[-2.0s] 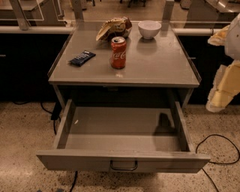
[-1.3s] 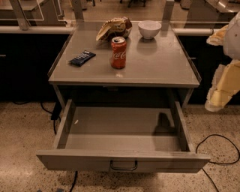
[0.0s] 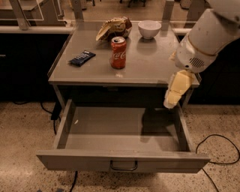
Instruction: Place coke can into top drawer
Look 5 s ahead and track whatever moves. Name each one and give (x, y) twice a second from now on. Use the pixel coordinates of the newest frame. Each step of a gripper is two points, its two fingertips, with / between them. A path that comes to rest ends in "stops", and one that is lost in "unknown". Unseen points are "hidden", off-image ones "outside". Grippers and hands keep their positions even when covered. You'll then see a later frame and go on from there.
white gripper with yellow fingers: (168, 106)/(170, 59) (148, 103)/(158, 58) (140, 99)/(154, 57) (138, 96)/(154, 55) (136, 93)/(154, 53) (130, 84)/(154, 48) (125, 76)/(154, 43) (123, 76)/(152, 44) (116, 75)/(147, 45) (111, 74)/(142, 46) (107, 72)/(138, 46)

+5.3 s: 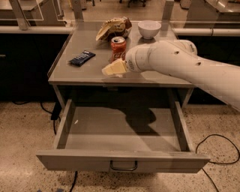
red Coca-Cola can: (119, 53) (119, 53) (119, 53) (119, 53) (119, 53) (121, 52) (123, 51) (125, 51) (129, 54) (134, 59) (138, 67)
white gripper with yellow fingers: (104, 72)/(135, 47) (101, 67)/(137, 42) (101, 59)/(136, 36) (103, 51)/(133, 32) (99, 55)/(138, 30) (108, 47)/(130, 34) (112, 44)/(128, 34) (113, 45)/(131, 33) (116, 48)/(134, 34) (120, 54)/(138, 37) (125, 62)/(143, 45)

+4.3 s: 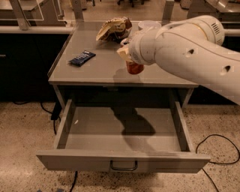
red Coca-Cola can: (132, 56) (137, 64) (142, 72) (144, 80) (141, 91) (135, 102) (129, 112) (128, 115) (126, 121) (125, 125) (124, 124)
white gripper with yellow fingers: (118, 51)/(136, 35) (123, 59)/(141, 42) (128, 68)/(146, 50) (131, 77)/(148, 59) (127, 88)/(145, 69) (121, 100)/(137, 81) (115, 110)/(129, 93) (115, 113)/(129, 95) (113, 119)/(127, 102) (112, 123)/(125, 107) (112, 122)/(125, 107)

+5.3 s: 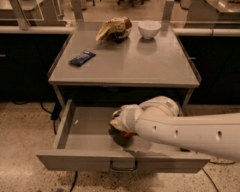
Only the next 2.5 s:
red Coca-Cola can: (123, 124) (123, 125) (121, 126) (121, 126) (120, 128) (120, 129)
white gripper with yellow fingers: (111, 122)/(124, 108) (110, 123)/(123, 108) (108, 124)/(121, 109) (107, 124)/(120, 109) (106, 127)/(122, 109) (104, 129)/(123, 109)

